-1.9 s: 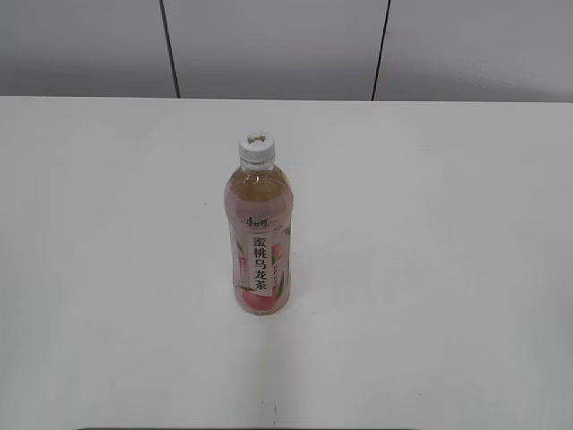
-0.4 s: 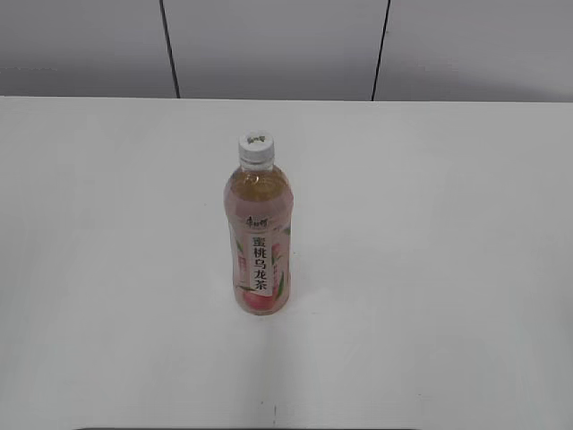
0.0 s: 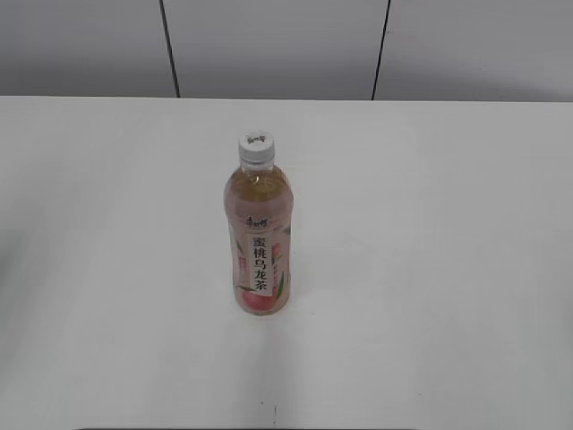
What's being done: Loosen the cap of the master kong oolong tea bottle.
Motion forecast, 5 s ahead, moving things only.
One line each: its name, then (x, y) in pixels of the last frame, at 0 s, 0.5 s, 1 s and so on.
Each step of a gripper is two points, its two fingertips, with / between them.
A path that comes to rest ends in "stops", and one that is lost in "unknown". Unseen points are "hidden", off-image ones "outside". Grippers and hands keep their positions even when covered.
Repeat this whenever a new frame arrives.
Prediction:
robot's left gripper: outside outside (6, 186)/(30, 188) (123, 239)/(157, 265) (175, 228)/(206, 266) (227, 186)/(255, 225) (230, 176)/(261, 210) (234, 178)/(264, 213) (254, 171)/(282, 210) (259, 198)/(288, 232) (270, 193)/(292, 221)

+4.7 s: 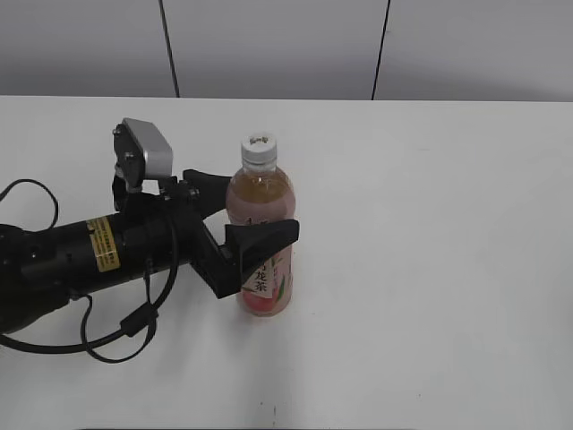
peach oolong tea bottle: (261, 231) (262, 231) (262, 231) (262, 231) (262, 231) (266, 237) (274, 254) (279, 264) stops
white bottle cap: (259, 147) (259, 147) (260, 147) (260, 147) (260, 147) (264, 153) (273, 169) (279, 179) stops
robot's left gripper: (265, 191)/(293, 225) (270, 193)/(292, 221) (270, 193)/(292, 221) (270, 193)/(292, 221) (270, 193)/(292, 221) (271, 194)/(293, 222) (286, 216)/(304, 250) (295, 231)/(309, 268) stops
robot's right gripper: outside outside outside outside outside outside outside (332, 55)/(350, 37) (247, 95)/(277, 77) (222, 88)/(262, 80) (251, 167)/(290, 155)

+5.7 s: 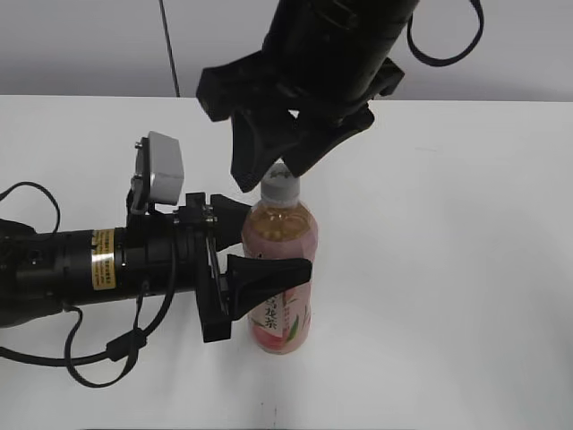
robot's right gripper: (241, 182)/(285, 169) (249, 181)/(292, 167) (254, 179)/(296, 164) (252, 187)/(294, 172) (260, 188)/(288, 177) (265, 192)/(284, 173) (279, 196)/(270, 168) (288, 193)/(259, 172) (287, 194)/(254, 174) (284, 204)/(247, 160) (227, 144)/(262, 100)

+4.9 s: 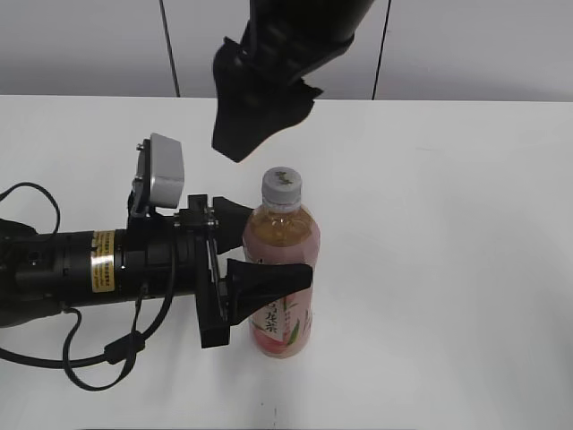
white bottle cap: (282, 185) (282, 185) (282, 185) (283, 186) (283, 186) (283, 186) (283, 187) (282, 187) (282, 186) (272, 171) (305, 131)
robot's right gripper: (231, 148)/(253, 96) (231, 150)/(292, 128) (250, 180)/(313, 161) (246, 200)/(300, 181) (264, 194)/(293, 182) (266, 196)/(290, 180) (275, 203)/(276, 176) (287, 203)/(262, 178) (290, 198)/(257, 182) (269, 174)/(235, 157) (304, 147)/(278, 123)

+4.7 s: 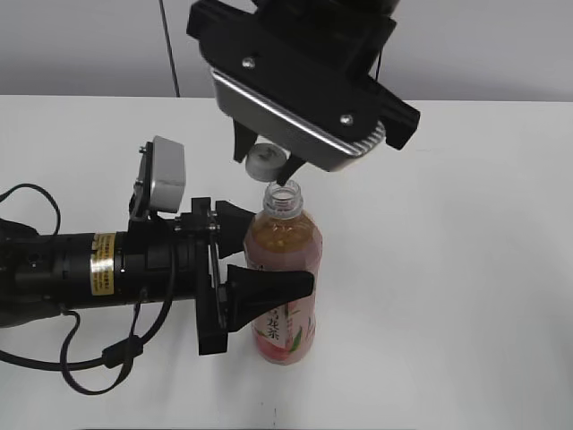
white bottle cap: (266, 162) (329, 116) (421, 140) (461, 212) (456, 251) (449, 253) stops
robot's right gripper: (274, 172)/(241, 154) (340, 128)/(321, 103) (434, 133)/(436, 116) (452, 224)/(466, 215) (444, 255)/(463, 246) (452, 267)/(484, 254) (522, 195)/(563, 180) outside outside stops

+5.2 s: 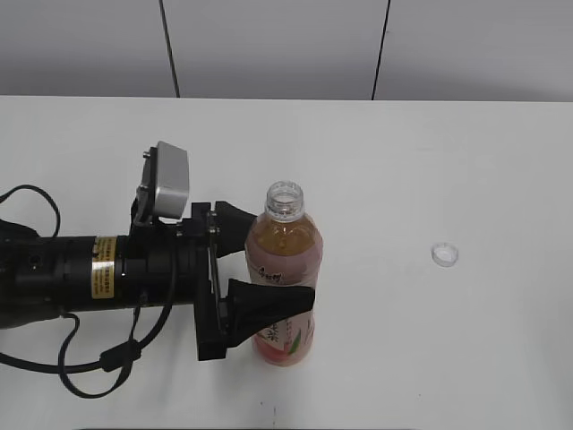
robot's left gripper: (296, 240)/(311, 289) (296, 241)/(311, 292) (296, 246)/(310, 298) (287, 255)/(298, 306) (277, 276)/(287, 327) (253, 292)/(267, 338) (250, 307)/(262, 353) (233, 291)/(250, 334) (220, 286)/(238, 330) (220, 269)/(237, 314) (219, 255)/(234, 305)

